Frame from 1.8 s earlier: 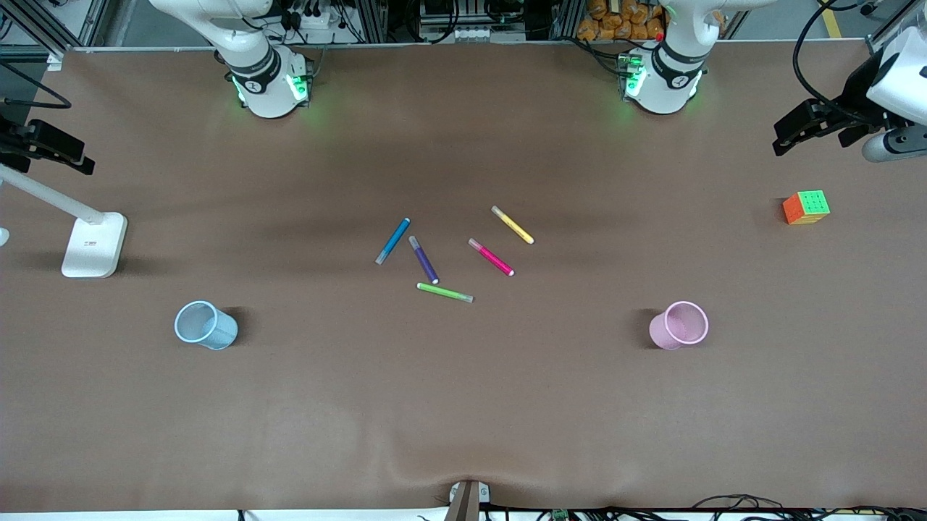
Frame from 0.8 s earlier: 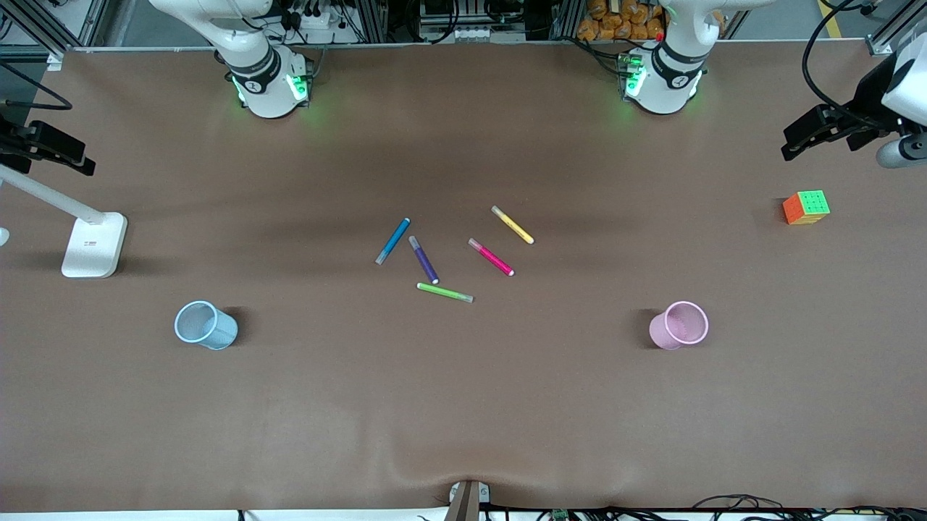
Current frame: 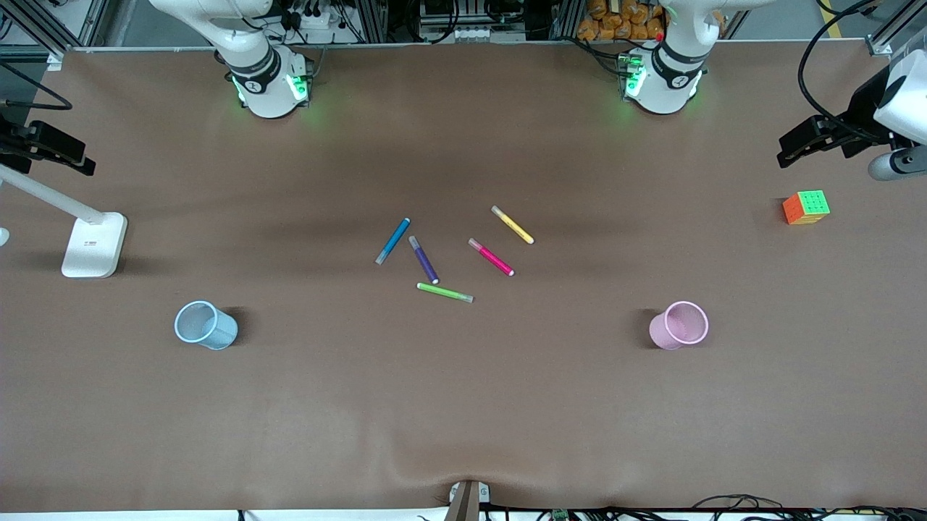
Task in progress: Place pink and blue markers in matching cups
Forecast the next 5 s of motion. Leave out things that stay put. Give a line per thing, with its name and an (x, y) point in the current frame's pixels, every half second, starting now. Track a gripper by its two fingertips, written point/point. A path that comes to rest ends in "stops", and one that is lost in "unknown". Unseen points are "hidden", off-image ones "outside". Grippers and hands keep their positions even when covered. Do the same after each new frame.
robot's left gripper: (784, 165)/(843, 155) (780, 166)/(839, 156) (752, 168)/(811, 161) (687, 191)/(743, 183) (602, 220)/(650, 204) (527, 228)/(567, 205) (489, 241)/(519, 214) (476, 253)/(502, 226) (474, 256)/(497, 232) (476, 255)/(493, 237) (477, 252)/(489, 240)
robot's right gripper: (33, 169)/(92, 170) (33, 169)/(92, 170) (31, 168)/(91, 170) (32, 169)/(91, 170) (32, 169)/(91, 171) (32, 169)/(91, 171) (42, 176)/(100, 178) (69, 198)/(123, 198) (117, 209)/(169, 205) (165, 224)/(212, 228) (224, 238)/(268, 247)

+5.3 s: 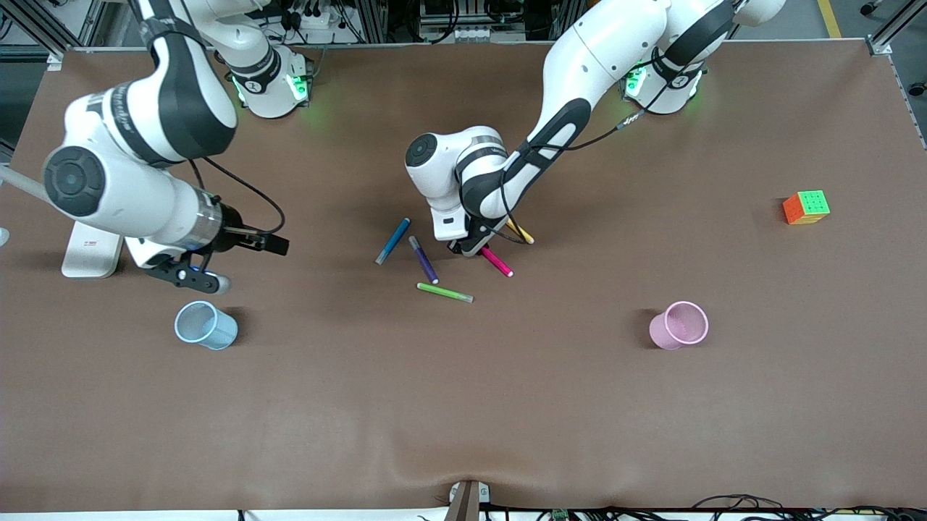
pink marker: (492, 258) (509, 270) (562, 275) (633, 274) (681, 277) (704, 287) (697, 293) (697, 297) (695, 301) (690, 306) (685, 313)
blue marker: (392, 240) (392, 240) (392, 240) (392, 240) (392, 240) (392, 240) (393, 240) (391, 243) (363, 253) (313, 273) (249, 298)
robot's left gripper: (480, 249)/(485, 245) (488, 266)/(493, 261) (531, 260)/(537, 254) (626, 257)/(633, 251) (679, 266)/(686, 261) (696, 280)/(701, 274) (692, 288)/(695, 282) (695, 293)/(697, 286) (696, 297)/(698, 290) (691, 306)/(692, 299) (685, 310)/(686, 303)
robot's right gripper: (242, 237)/(285, 248) (262, 240)/(304, 254) (321, 242)/(358, 257) (355, 247)/(385, 260) (370, 248)/(391, 260) (375, 249)/(392, 258) (379, 254)/(389, 259) (381, 257)/(386, 260) (356, 269)/(362, 272) (301, 294)/(307, 297) (229, 320)/(236, 323)

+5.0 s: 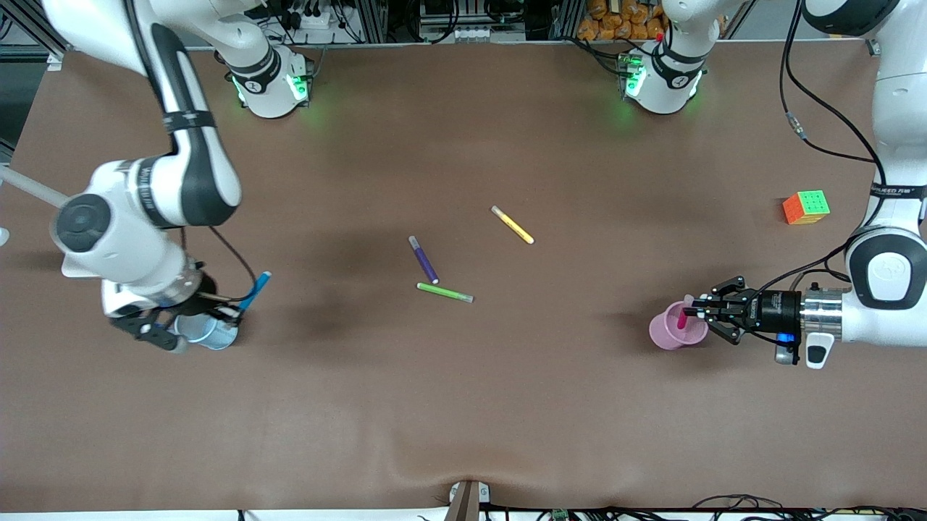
blue marker: (249, 298) (213, 315) (176, 332) (175, 334) (185, 331) (194, 327) stops
robot's left gripper: (685, 310)/(686, 303) (688, 317)/(691, 300) (716, 332)/(720, 293) (761, 290)/(772, 253) (770, 232)/(807, 206) (790, 212)/(840, 193) (801, 199)/(854, 178) (816, 200)/(869, 177) (800, 201)/(854, 182) (775, 169)/(836, 163) (768, 161)/(829, 158)
robot's right gripper: (229, 320)/(236, 323) (172, 338)/(181, 340) (149, 359)/(158, 361) (155, 360)/(163, 361) (165, 356)/(173, 357) (173, 350)/(182, 351) (159, 347)/(193, 352) (139, 352)/(187, 359) (131, 347)/(178, 359) (114, 334)/(161, 347) (94, 312)/(142, 325)

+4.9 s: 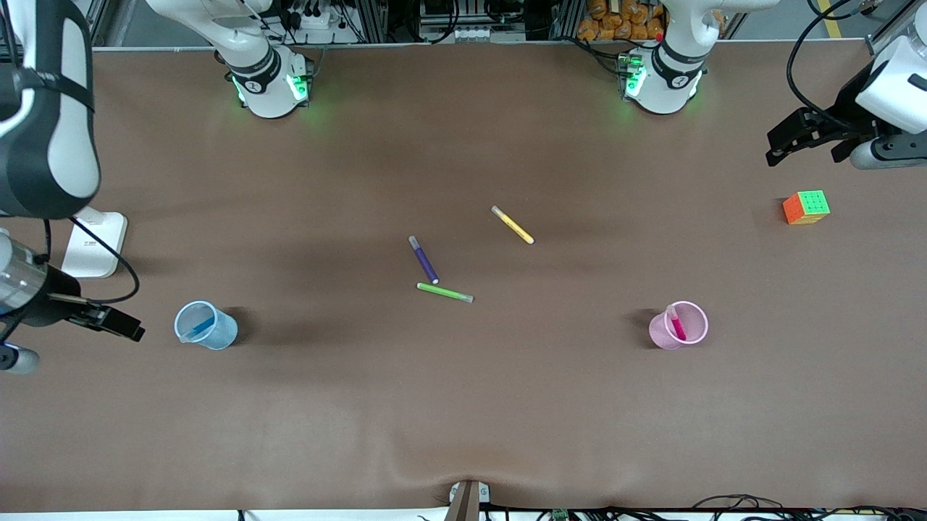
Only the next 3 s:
robot's left gripper: (772, 163)/(833, 159) (764, 158)/(824, 154) (763, 147)/(824, 143) (762, 145)/(822, 141) (765, 146)/(826, 142) (771, 146)/(833, 141) (772, 146)/(833, 141)
robot's right gripper: (91, 322)/(139, 336) (70, 260)/(123, 272) (36, 199)/(93, 211) (51, 163)/(105, 173) (48, 171)/(105, 175) (34, 176)/(95, 179) (36, 177)/(97, 180)

